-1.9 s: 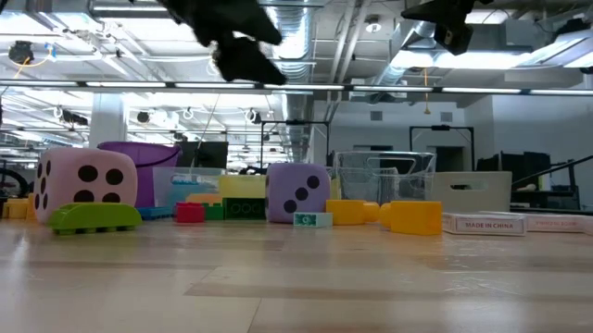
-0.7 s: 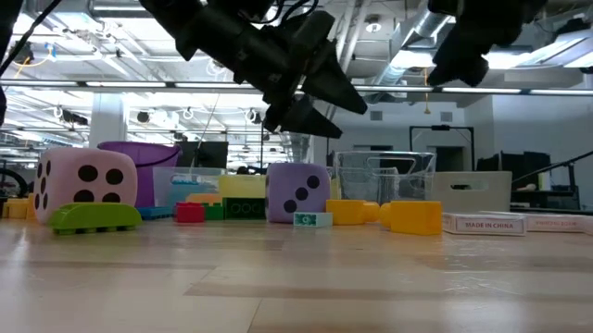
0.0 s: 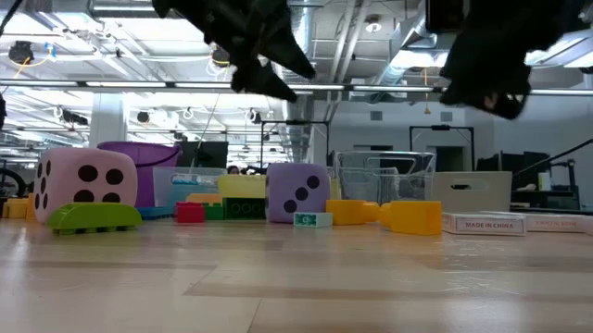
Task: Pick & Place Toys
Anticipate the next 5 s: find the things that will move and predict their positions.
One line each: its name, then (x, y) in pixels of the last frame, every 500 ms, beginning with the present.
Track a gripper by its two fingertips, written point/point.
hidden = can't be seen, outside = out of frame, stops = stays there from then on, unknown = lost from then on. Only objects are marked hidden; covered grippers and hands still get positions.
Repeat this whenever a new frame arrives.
yellow toy block: (411, 217) (411, 217) (411, 217) (412, 217) (412, 217) (229, 181) (133, 195) (127, 203) stops
large pink die: (86, 186) (86, 186) (86, 186) (86, 186) (86, 186) (86, 186) (76, 186) stops
robot's left gripper: (295, 95)/(311, 73) (280, 51)/(291, 25) (278, 58)/(289, 33) (278, 58)/(288, 34) (277, 59)/(288, 34) (276, 60)/(288, 37) (274, 63)/(286, 41) (239, 94)/(240, 85) (123, 122)/(141, 120) (118, 169)/(148, 169) (109, 192)/(140, 193)
robot's right gripper: (438, 94)/(440, 116) (405, 113)/(436, 168) (417, 162)/(444, 192) (403, 178)/(426, 191) (419, 218)/(441, 222) (412, 189)/(416, 191) (361, 95)/(364, 100) (322, 44)/(333, 69) (315, 48)/(332, 80) stops

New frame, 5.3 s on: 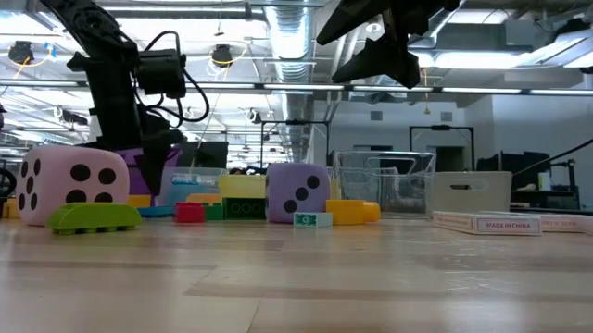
yellow toy block: (131, 203) (127, 203) (128, 203) (136, 197) (152, 172) (172, 173) (193, 180) (214, 188) stops
large pink die: (73, 186) (73, 186) (73, 186) (73, 186) (73, 186) (73, 186) (73, 186) (73, 186) (73, 186) (73, 186) (86, 186)
flat blue brick: (154, 212) (154, 212) (154, 212) (156, 212) (165, 212) stops
robot's left gripper: (124, 197)/(155, 196) (116, 207)/(147, 207) (123, 206)/(145, 206) (130, 207)/(141, 206) (145, 184)/(155, 177) (202, 123)/(210, 116) (206, 142)/(224, 134) (219, 127)/(228, 108) (160, 114)/(154, 93) (102, 152)/(105, 128) (52, 169)/(60, 155)

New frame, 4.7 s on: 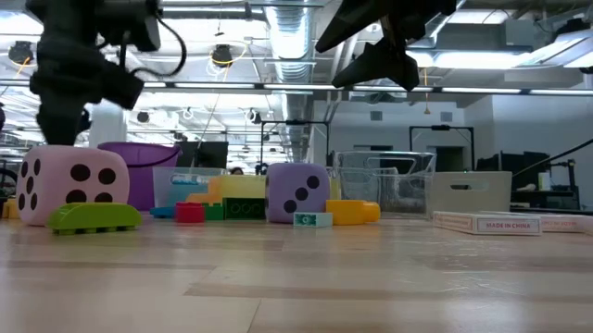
large pink die: (73, 186) (95, 186) (129, 187) stops
lime green curved block: (95, 218) (110, 219) (128, 222) stops
robot's left gripper: (59, 166)/(62, 150) (75, 167)/(95, 146) (179, 116)/(195, 68) (143, 119)/(148, 74) (97, 152)/(94, 124) (81, 173)/(70, 166) (66, 189)/(57, 192) (85, 189)/(77, 198) (104, 195)/(100, 202) (73, 199)/(71, 208) (54, 214)/(56, 222)
robot's right gripper: (318, 54)/(333, 86) (318, 57)/(333, 88) (318, 57)/(333, 88) (319, 57)/(333, 88) (319, 57)/(333, 87) (324, 63)/(337, 92) (326, 66)/(339, 94) stops

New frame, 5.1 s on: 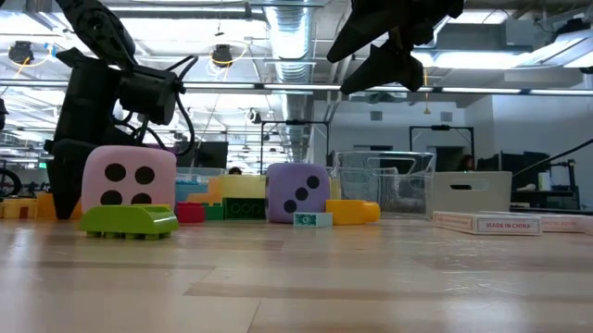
orange-yellow toy block: (62, 205) (63, 201) (144, 146) (191, 112) (188, 142) (185, 172) (183, 190) stops
robot's left gripper: (54, 214)/(56, 222) (65, 210)/(71, 211) (137, 165)/(147, 149) (189, 119)/(206, 108) (179, 144)/(201, 141) (188, 145)/(213, 136) (223, 126)/(230, 89) (170, 95)/(137, 30) outside outside outside

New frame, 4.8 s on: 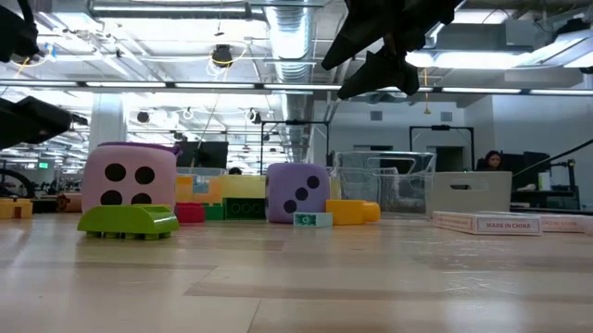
robot's left gripper: outside outside outside outside outside outside outside outside outside outside (11, 62)/outside
robot's right gripper: (324, 71)/(338, 98) (329, 70)/(342, 97) (335, 67)/(347, 96) stops

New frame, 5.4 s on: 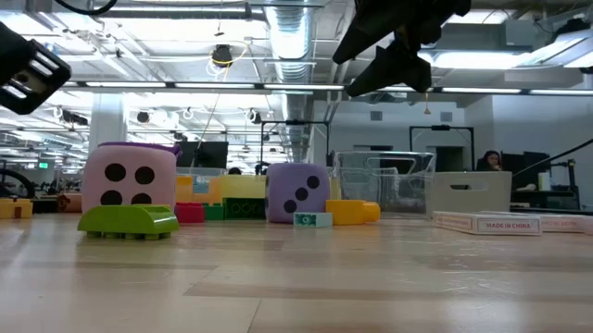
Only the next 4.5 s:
blue toy block: hidden hidden hidden hidden hidden (40, 117) (126, 110) (196, 111) (201, 147) (206, 183)
robot's left gripper: outside outside outside outside outside (92, 125)/(16, 96) (195, 93)/(198, 82) (196, 117)/(213, 116) (192, 144)/(210, 140) (206, 143)/(228, 128)
robot's right gripper: (337, 67)/(349, 97) (352, 84)/(363, 110) (351, 85)/(363, 110) (351, 84)/(363, 110) (351, 84)/(363, 109) (344, 78)/(360, 106) (331, 63)/(345, 93) (327, 61)/(340, 90) (312, 58)/(327, 87) (305, 42)/(321, 76)

